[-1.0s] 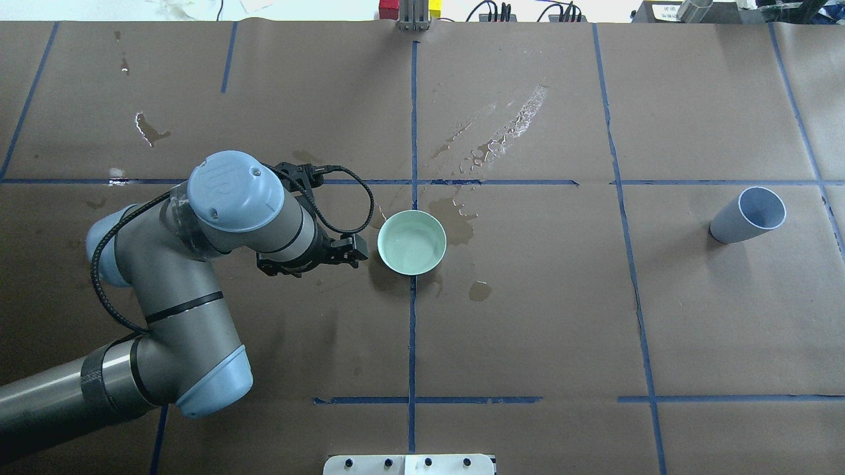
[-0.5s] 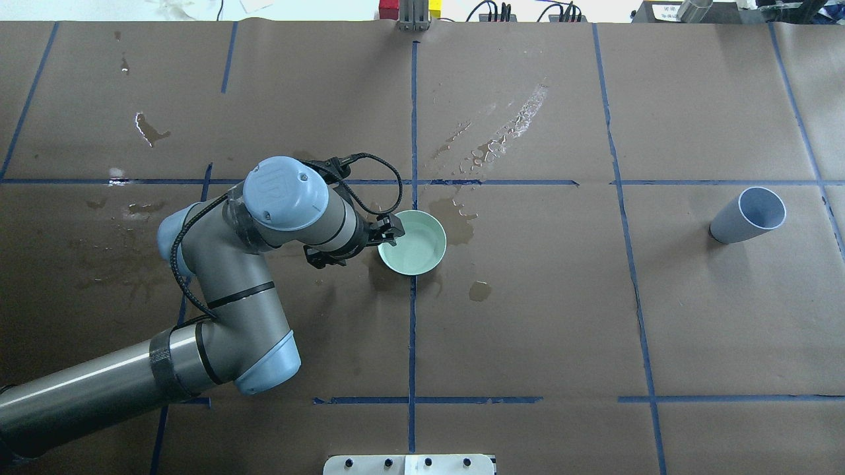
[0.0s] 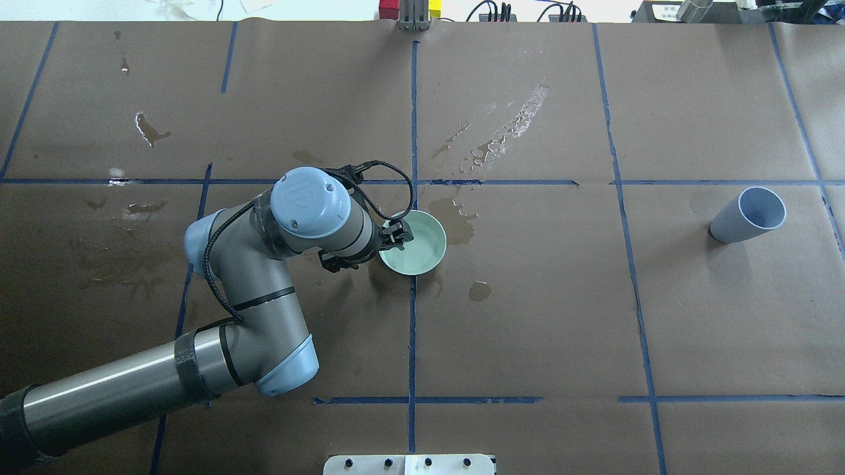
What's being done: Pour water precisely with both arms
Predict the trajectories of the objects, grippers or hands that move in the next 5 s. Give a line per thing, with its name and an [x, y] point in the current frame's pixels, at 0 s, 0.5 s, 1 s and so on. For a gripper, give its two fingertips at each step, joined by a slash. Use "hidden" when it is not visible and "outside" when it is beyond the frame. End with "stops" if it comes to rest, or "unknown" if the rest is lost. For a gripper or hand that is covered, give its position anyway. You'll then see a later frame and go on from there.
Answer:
pale green bowl: [412, 243] [413, 243] [413, 243] [390, 234] [355, 221] [244, 219] [128, 214] [68, 232] [67, 235] stops
robot's left gripper: [355, 262]/[397, 245] [370, 263]/[388, 256] [381, 258]/[382, 257] [373, 242]/[375, 242] [322, 232]/[323, 232] [212, 225]/[213, 225] [99, 217]/[100, 217] [37, 233]/[38, 233] [30, 241]/[31, 241] [31, 241]/[33, 241] [25, 235]/[49, 235]

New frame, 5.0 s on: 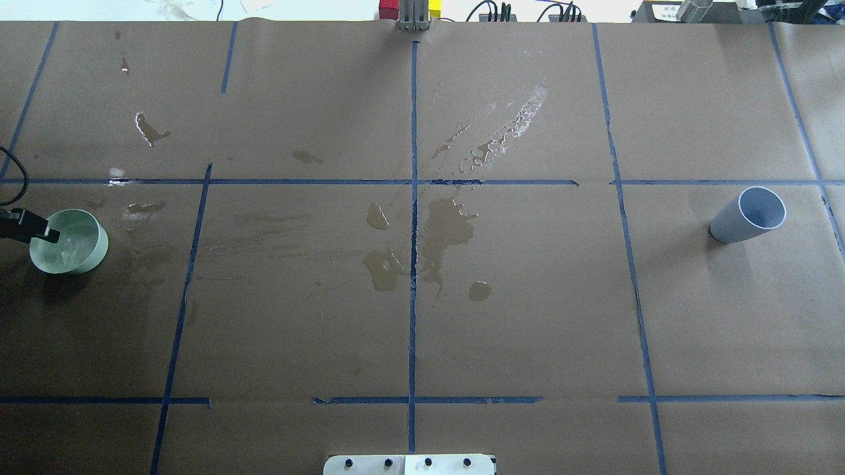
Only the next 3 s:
robot's left gripper: [24, 235]/[50, 235] [7, 222]/[49, 223] outside outside outside outside outside

